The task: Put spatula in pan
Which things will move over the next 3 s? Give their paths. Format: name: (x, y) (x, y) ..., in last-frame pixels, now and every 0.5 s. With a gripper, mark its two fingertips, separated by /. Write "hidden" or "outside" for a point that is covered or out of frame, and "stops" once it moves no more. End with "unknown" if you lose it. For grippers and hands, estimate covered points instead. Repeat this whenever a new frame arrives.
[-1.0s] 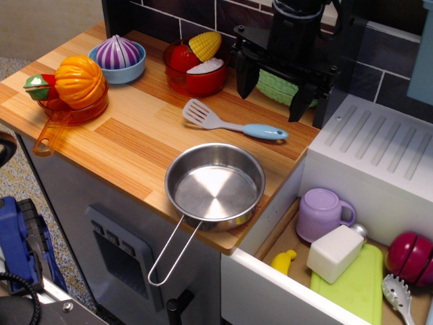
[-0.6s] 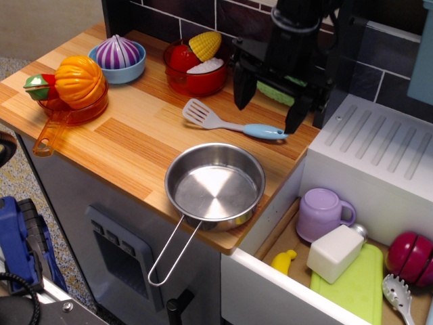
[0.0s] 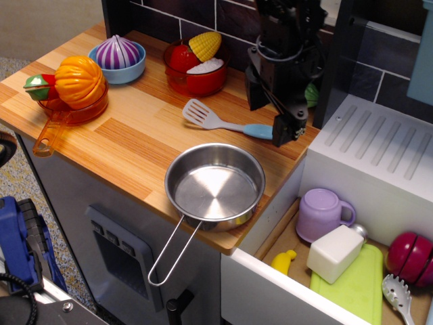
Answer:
gray spatula with blue handle: (231, 126) (231, 126) (231, 126) (224, 140) (192, 127) (202, 130) (237, 156)
black robot gripper: (253, 110)/(277, 146) (255, 112)/(273, 147) (255, 122)/(270, 154) (258, 128)/(264, 140) (229, 121)/(235, 131) (239, 119)/(248, 133) (273, 137)/(287, 152)

